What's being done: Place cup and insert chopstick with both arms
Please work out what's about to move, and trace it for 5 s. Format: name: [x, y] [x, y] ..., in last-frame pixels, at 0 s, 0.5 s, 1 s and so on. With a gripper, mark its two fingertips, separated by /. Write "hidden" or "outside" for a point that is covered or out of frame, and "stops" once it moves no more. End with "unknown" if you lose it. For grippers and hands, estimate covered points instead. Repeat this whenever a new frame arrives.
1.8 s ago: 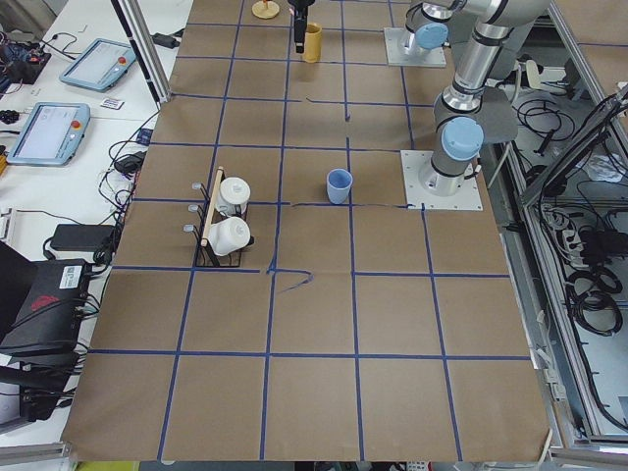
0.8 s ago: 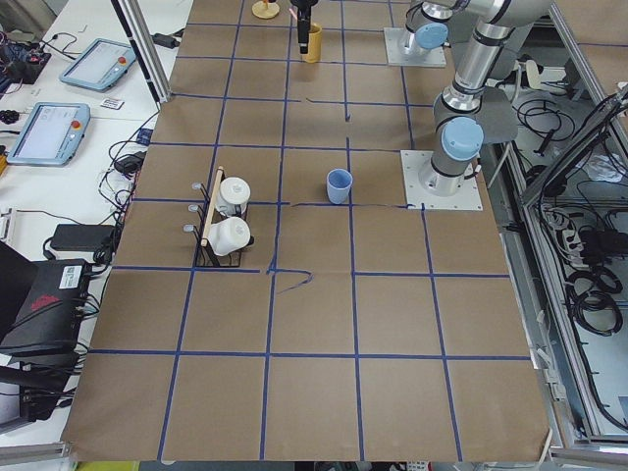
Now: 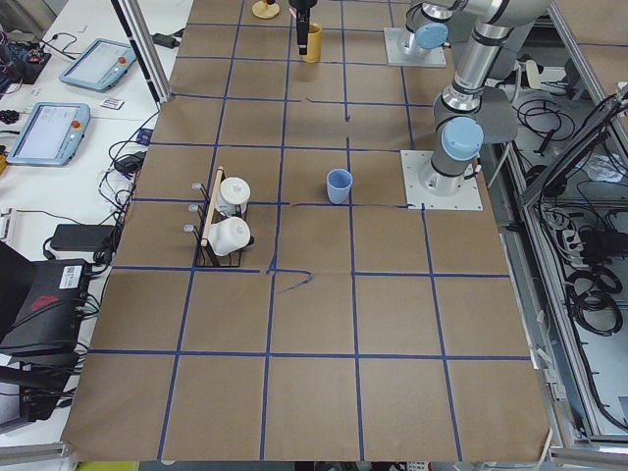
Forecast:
light blue cup: [339, 185] [339, 185] [339, 185] [339, 185] [339, 185] [339, 185] [336, 184] [334, 184] [320, 147] [311, 122] [304, 100]
right gripper: [303, 55]/[303, 47] [307, 64]/[306, 56] [310, 72]/[309, 64] [317, 96]/[316, 88] [326, 135]/[325, 127] [336, 175]/[335, 166] [335, 174]/[335, 167] [334, 172]/[334, 167] [320, 135]/[320, 130] [311, 111]/[311, 106] [303, 89]/[303, 84]

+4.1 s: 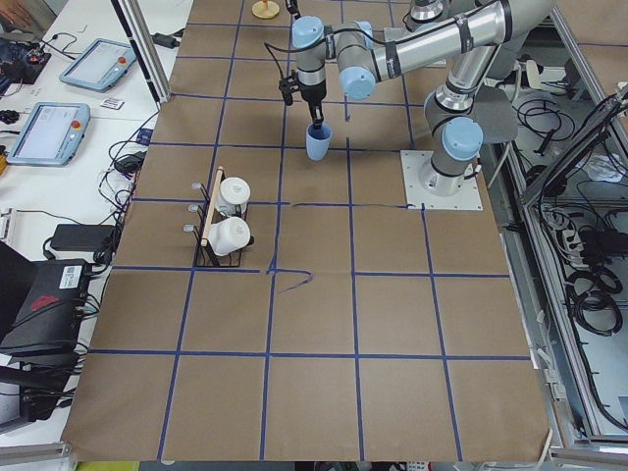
light blue cup: [318, 142] [311, 120] [303, 97] [298, 86] stops
pink chopstick: hidden hidden hidden hidden hidden hidden [292, 28] [292, 42] [293, 55] [293, 59] [290, 65]
left gripper: [296, 21]/[299, 20] outside outside outside outside outside [290, 21]/[293, 20] [290, 34]/[293, 33] [290, 46]/[293, 45] [290, 48]/[293, 47] [289, 51]/[292, 48]
right gripper: [318, 131]/[318, 126] [310, 108]/[310, 103] [302, 86]/[302, 81] [298, 76]/[297, 71] [296, 74]/[295, 68] [295, 67]/[295, 59] [303, 64]/[302, 57] [298, 70]/[297, 62] [294, 75]/[294, 67] stops

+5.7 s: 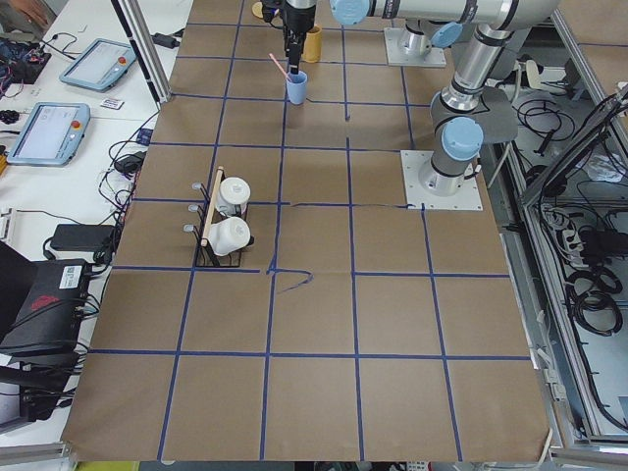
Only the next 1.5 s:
left gripper: [287, 56]/[290, 49] [291, 48]/[294, 42] [293, 44]/[296, 38] [294, 40]/[297, 34]

